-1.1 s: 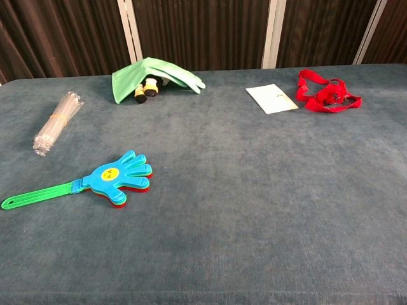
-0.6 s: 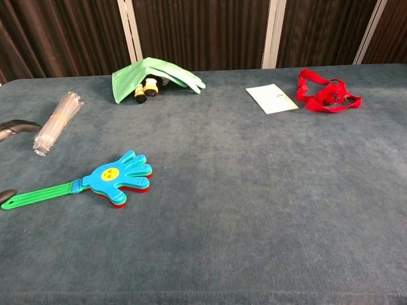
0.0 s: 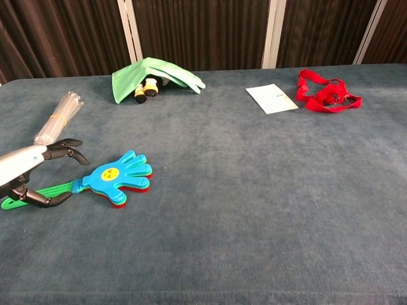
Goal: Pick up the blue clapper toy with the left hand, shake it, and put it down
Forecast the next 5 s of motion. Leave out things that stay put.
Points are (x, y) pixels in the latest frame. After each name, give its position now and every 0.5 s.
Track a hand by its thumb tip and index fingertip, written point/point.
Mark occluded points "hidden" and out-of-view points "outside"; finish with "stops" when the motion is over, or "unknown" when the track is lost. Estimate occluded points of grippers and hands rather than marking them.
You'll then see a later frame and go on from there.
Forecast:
blue hand-shaped clapper toy: (94, 182) (94, 182) (95, 182) (95, 181) (94, 178) (94, 171) (94, 148) (86, 113) hidden (66, 63) (27, 19)
left robot hand: (71, 193)/(88, 164) (73, 194)/(84, 173) (75, 194)/(83, 177) (75, 193)/(82, 177) (73, 188)/(80, 173) (71, 181)/(80, 166) (69, 159)/(77, 143) (63, 131)/(69, 112) outside (44, 93)/(53, 68) (28, 59)/(35, 26)

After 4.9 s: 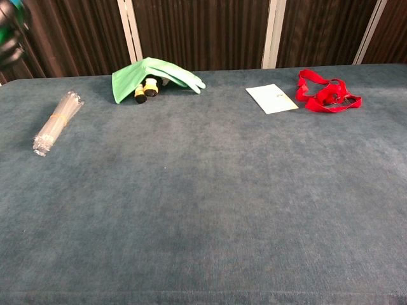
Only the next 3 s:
blue hand-shaped clapper toy: (13, 6) (85, 69) (132, 133) (135, 165) (139, 177) stops
left robot hand: (22, 51)/(27, 14) (55, 93)/(67, 72) (106, 146)/(115, 129) (109, 171)/(121, 150) (113, 177)/(128, 127) (81, 158)/(104, 96) outside

